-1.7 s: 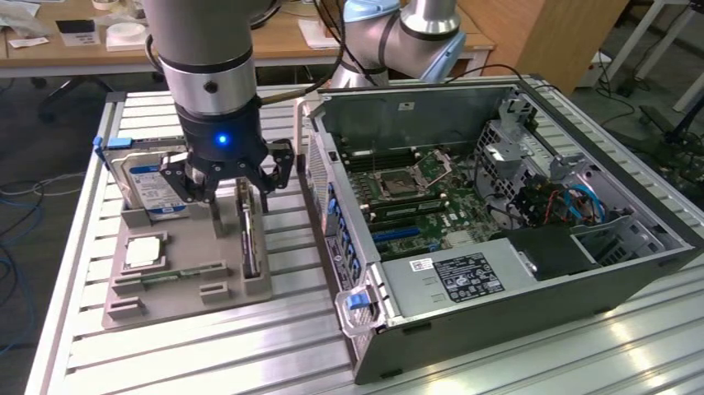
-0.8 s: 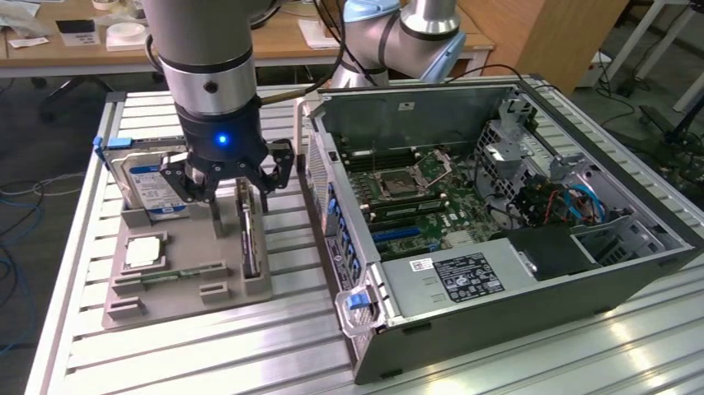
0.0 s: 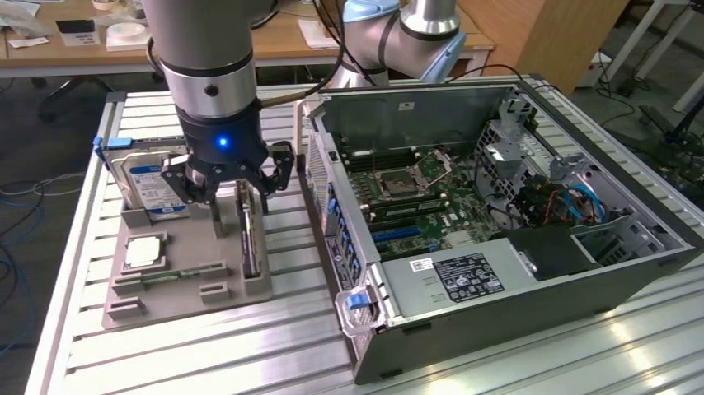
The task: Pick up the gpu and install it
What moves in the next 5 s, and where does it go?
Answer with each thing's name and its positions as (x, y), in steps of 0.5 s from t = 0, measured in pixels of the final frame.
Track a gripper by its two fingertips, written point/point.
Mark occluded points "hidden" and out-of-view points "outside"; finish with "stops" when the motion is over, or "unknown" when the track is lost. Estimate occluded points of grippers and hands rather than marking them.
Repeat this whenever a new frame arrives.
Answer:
black two-finger gripper: (217, 219)/(265, 213) (218, 222)/(266, 215) (219, 225)/(266, 217) (219, 228)/(266, 220) (220, 231)/(267, 224) (221, 234)/(267, 227) (222, 237)/(267, 230) (223, 240)/(267, 233) (224, 243)/(267, 236) stops

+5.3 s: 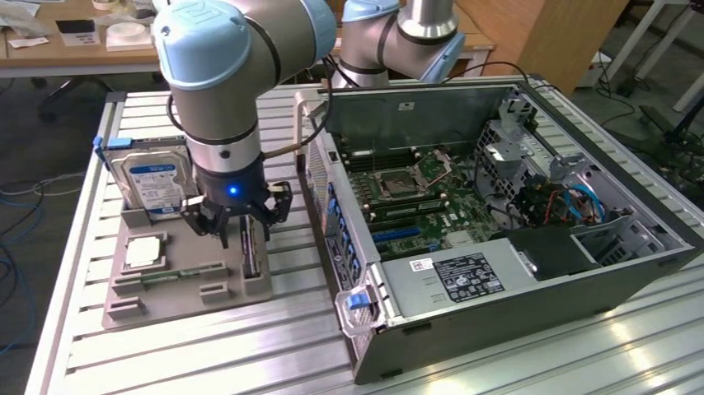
black two-finger gripper: (225, 248)/(267, 240) (225, 247)/(267, 240) (225, 246)/(267, 238) (229, 244)/(264, 238) (232, 244)/(261, 239) (235, 244)/(257, 239) stops

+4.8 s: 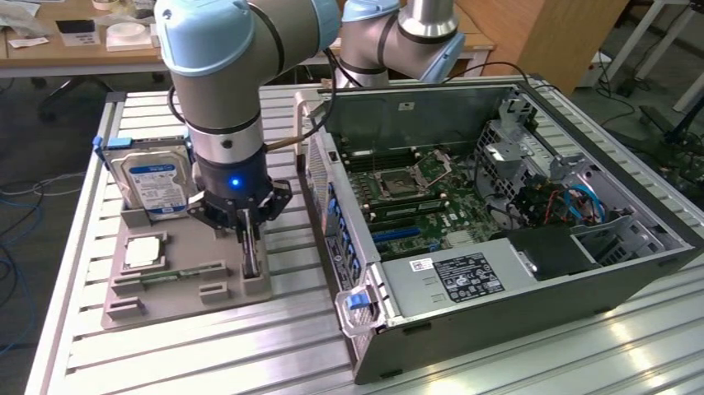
graphics card: (249, 232) (248, 230) (248, 228) (248, 226) (247, 224) (246, 222) (246, 220) stops
black two-finger gripper: (240, 242)/(257, 239) (239, 240)/(257, 237) (239, 238)/(257, 235) (238, 235)/(257, 232) (238, 232)/(256, 229) (238, 230)/(256, 227) (237, 229)/(256, 226) stops

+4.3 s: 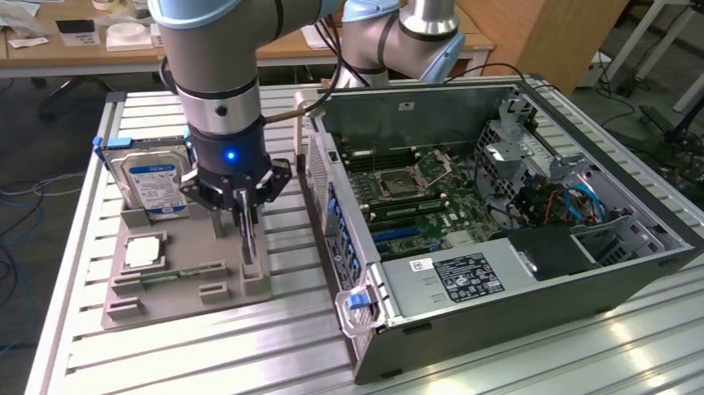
graphics card: (246, 217) (246, 216) (246, 214) (246, 213) (245, 211) (245, 209) (244, 208) stops

